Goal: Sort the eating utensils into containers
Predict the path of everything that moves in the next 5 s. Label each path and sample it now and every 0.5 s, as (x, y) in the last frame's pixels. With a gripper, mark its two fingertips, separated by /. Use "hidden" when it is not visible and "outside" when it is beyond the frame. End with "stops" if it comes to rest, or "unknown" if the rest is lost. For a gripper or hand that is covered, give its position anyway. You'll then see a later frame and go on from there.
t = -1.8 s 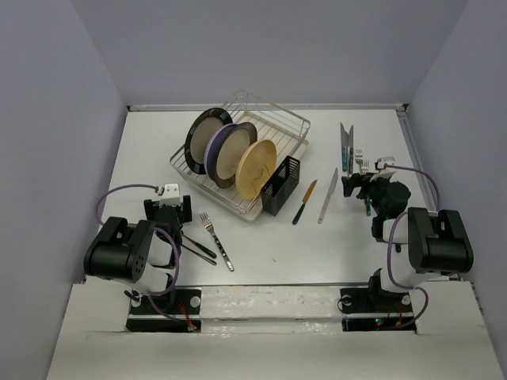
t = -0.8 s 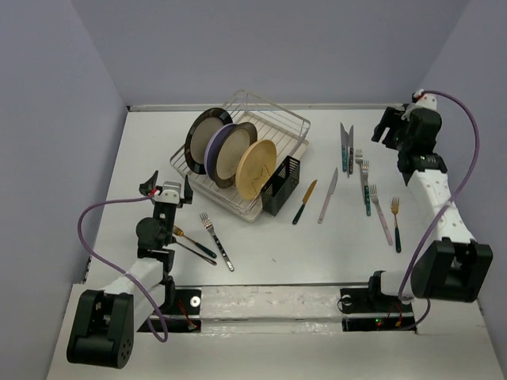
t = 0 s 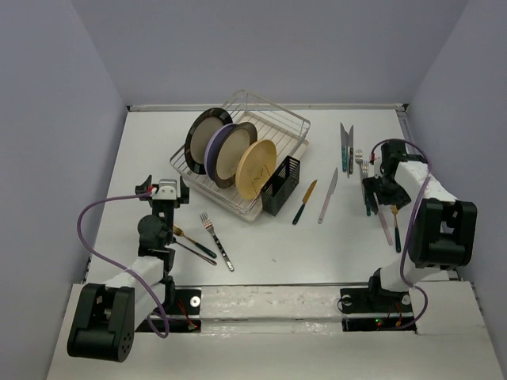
pink-handled fork: (382, 215) (381, 212) (380, 210) (382, 185) (338, 120) (296, 138) (287, 156) stops
robot's left gripper: (151, 174)/(180, 175) (151, 174)/(180, 176) (152, 175)/(181, 176) (152, 175)/(181, 176) (151, 176)/(180, 177) (131, 180)/(160, 177) (128, 181)/(158, 177) (135, 156)/(165, 155) (148, 143)/(178, 146) (155, 151)/(184, 155) (158, 156)/(186, 160)
robot's right gripper: (376, 213)/(397, 209) (376, 217)/(389, 214) (382, 217)/(384, 216) (380, 193)/(382, 193) (337, 109)/(339, 108) (289, 140)/(290, 139) (282, 160)/(284, 159) (282, 163)/(295, 154) (342, 127)/(361, 127) (368, 178)/(373, 179) (368, 187)/(372, 188)

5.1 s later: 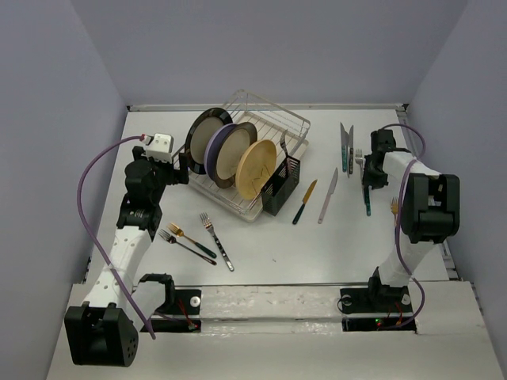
teal-handled fork: (367, 188) (365, 187) (366, 185) (313, 112) (280, 135) (284, 146) (286, 155) stops
slim silver fork: (361, 175) (359, 175) (359, 175) (359, 175) (359, 175) (359, 175) (359, 175) (359, 175) (359, 175) (359, 175) (347, 158)
robot's left gripper: (157, 155)/(186, 160) (157, 155)/(186, 160) (156, 155)/(185, 160) (150, 156)/(179, 159) (139, 158)/(169, 160) stops
robot's right gripper: (367, 187)/(371, 188) (362, 187)/(365, 187) (366, 185)/(368, 185) (313, 112)/(315, 111) (277, 135)/(278, 134) (282, 147)/(283, 147) (278, 158)/(290, 151) (352, 120)/(370, 122) (354, 172)/(363, 174) (357, 173)/(363, 174) (369, 168)/(369, 168)

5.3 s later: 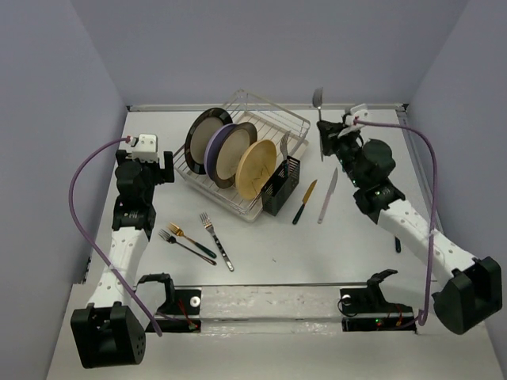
slim silver fork: (319, 123) (290, 134) (283, 151) (282, 158) stops
gold fork with green handle: (396, 225) (396, 225) (396, 225) (396, 225) (396, 225) (395, 222) (392, 216) (389, 209) (367, 176) (333, 143) (300, 120)
robot's left gripper: (138, 158)/(167, 159) (135, 159)/(165, 160) (135, 159)/(165, 160) (135, 158)/(165, 159) (136, 161)/(165, 162) (141, 169)/(169, 171) (142, 166)/(170, 169) (139, 166)/(168, 168) (134, 167)/(163, 169) (130, 168)/(160, 169) (125, 170)/(155, 171)
robot's right gripper: (321, 120)/(321, 120) (282, 135)/(282, 135) (282, 150)/(282, 150) (283, 150)/(296, 142) (382, 131)/(403, 137) (384, 190)/(405, 196) (391, 224)/(400, 225) (393, 219)/(393, 219) (364, 176)/(364, 176) (360, 133)/(360, 133) (298, 118)/(298, 118)

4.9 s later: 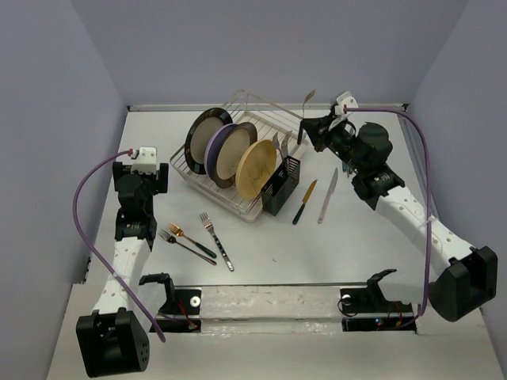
gold fork with green handle: (303, 117) (285, 131) (281, 138) (286, 143) (286, 150) stops
robot's left gripper: (126, 170)/(156, 171) (124, 173)/(154, 173) (125, 175)/(154, 176) (124, 175)/(154, 176) (125, 176)/(154, 176) (126, 178)/(155, 179) stops
robot's right gripper: (303, 119)/(303, 119) (278, 140)/(278, 140) (279, 140)/(279, 140) (287, 145)/(287, 145) (284, 157)/(284, 157) (284, 157)/(300, 146) (343, 123)/(366, 124) (342, 152)/(351, 153) (348, 152)/(356, 152) stops

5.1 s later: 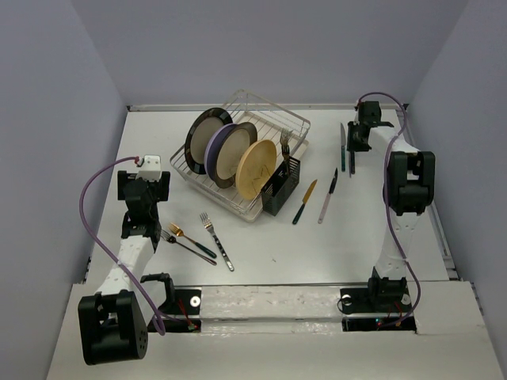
dark-handled steel knife: (353, 150) (353, 150) (353, 150) (353, 149) (356, 148) (336, 134) (288, 119) (262, 157) (266, 174) (265, 183) (262, 188)
robot's right gripper: (351, 150)/(357, 150) (354, 150)/(359, 151) (353, 152)/(357, 152) (351, 153)/(355, 153) (357, 152)/(357, 152) (356, 132)/(356, 132) (277, 140)/(277, 140) (265, 162)/(265, 162) (266, 176)/(268, 175) (265, 176)/(279, 165) (314, 131)/(334, 129)

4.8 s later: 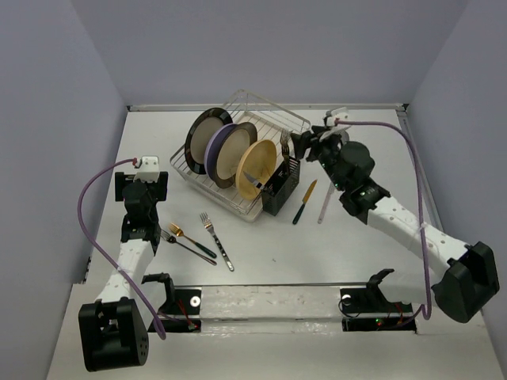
teal-handled knife: (343, 147) (343, 147) (343, 147) (343, 147) (342, 145) (340, 124) (270, 139) (266, 161) (268, 173) (272, 178) (273, 179)
robot's right gripper: (292, 132)/(311, 126) (351, 135)/(352, 135) (343, 148)/(349, 148) (340, 152)/(346, 152) (342, 149)/(342, 149) (343, 122)/(343, 122) (270, 144)/(270, 144) (266, 166)/(267, 166) (265, 182)/(273, 173) (283, 161)/(300, 151) (347, 125)/(364, 127)

